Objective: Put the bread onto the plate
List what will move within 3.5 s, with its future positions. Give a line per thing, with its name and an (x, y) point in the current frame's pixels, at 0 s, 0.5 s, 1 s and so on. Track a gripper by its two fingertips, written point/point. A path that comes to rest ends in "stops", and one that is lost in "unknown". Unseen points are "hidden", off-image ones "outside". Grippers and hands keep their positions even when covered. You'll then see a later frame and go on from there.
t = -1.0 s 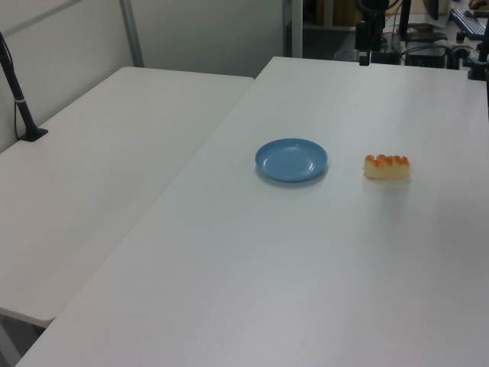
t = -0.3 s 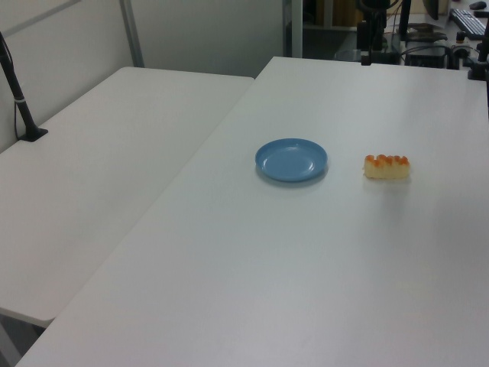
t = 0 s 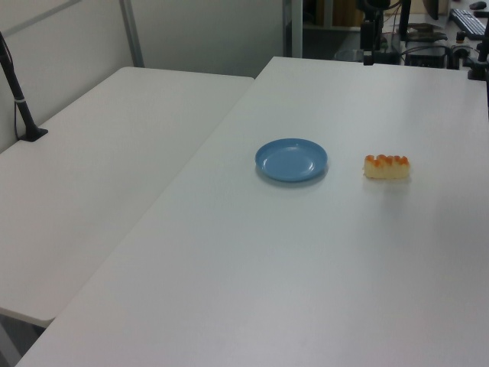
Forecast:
bread: (387, 167) (387, 167) (386, 167) (381, 163) (351, 129) (306, 143) (299, 155) (298, 156)
gripper: (376, 51)/(369, 65) (374, 90)/(373, 106) (381, 139)/(385, 158) (384, 158)/(389, 174) (350, 124)/(351, 131) (307, 137)/(305, 144) (299, 148)/(292, 164) (329, 81)/(318, 97)

